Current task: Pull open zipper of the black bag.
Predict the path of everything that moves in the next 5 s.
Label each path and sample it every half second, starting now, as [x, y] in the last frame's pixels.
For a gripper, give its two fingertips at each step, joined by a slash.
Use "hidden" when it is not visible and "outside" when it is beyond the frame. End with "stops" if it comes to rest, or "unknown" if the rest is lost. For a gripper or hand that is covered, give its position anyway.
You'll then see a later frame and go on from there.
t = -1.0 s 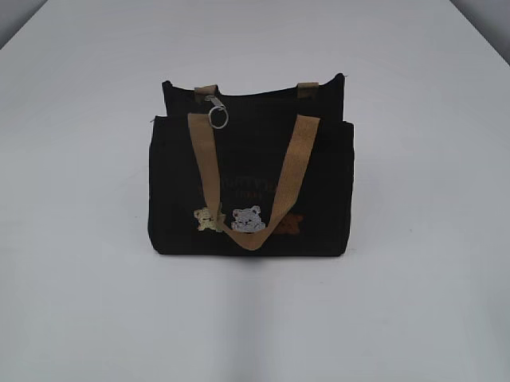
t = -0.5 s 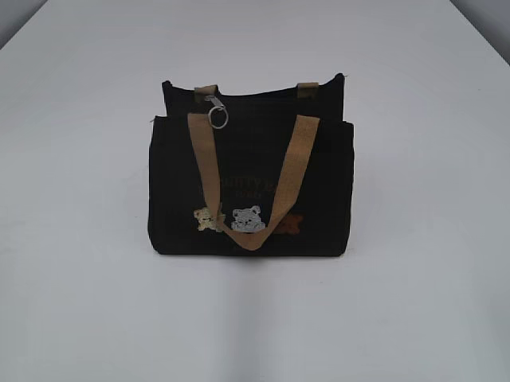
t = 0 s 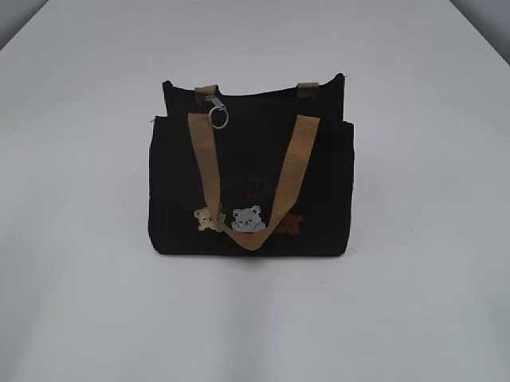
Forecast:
black tote bag with tan straps: [251, 170] [251, 170] [252, 170] [253, 170] [253, 170] [253, 170] [253, 169] [250, 165] [251, 163] [265, 167] [266, 169]
robot's left gripper: outside [107, 140]/[123, 153] [178, 164]/[186, 172] [188, 169]/[190, 171] [188, 168]/[190, 171] [188, 168]/[190, 171] [188, 168]/[190, 171] [187, 168]/[190, 171] [187, 168]/[189, 171] [189, 170]/[192, 172] [194, 170]/[196, 173]
robot's right gripper: outside outside outside [360, 96]/[382, 83] [213, 87]/[234, 93] [211, 112]/[213, 113] [221, 96]/[233, 100] [202, 97]/[226, 106] [209, 109]/[209, 109] [259, 96]/[259, 96] [344, 91]/[344, 91]

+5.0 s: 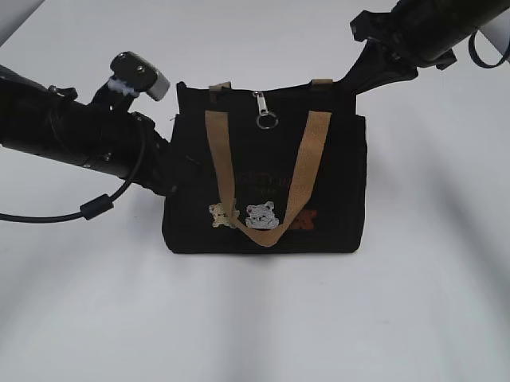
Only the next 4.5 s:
robot's left gripper: [194, 170]/[196, 172] [194, 170]/[196, 173] [193, 170]/[196, 172] [192, 169]/[194, 172] [192, 170]/[194, 172] [159, 200]/[178, 206] [32, 156]/[53, 156] outside stops
robot's right gripper: [344, 91]/[344, 91] [279, 94]/[300, 100] [245, 113]/[274, 118] [243, 126]/[243, 126] [344, 93]/[344, 93] [399, 127]/[421, 128] outside outside stops

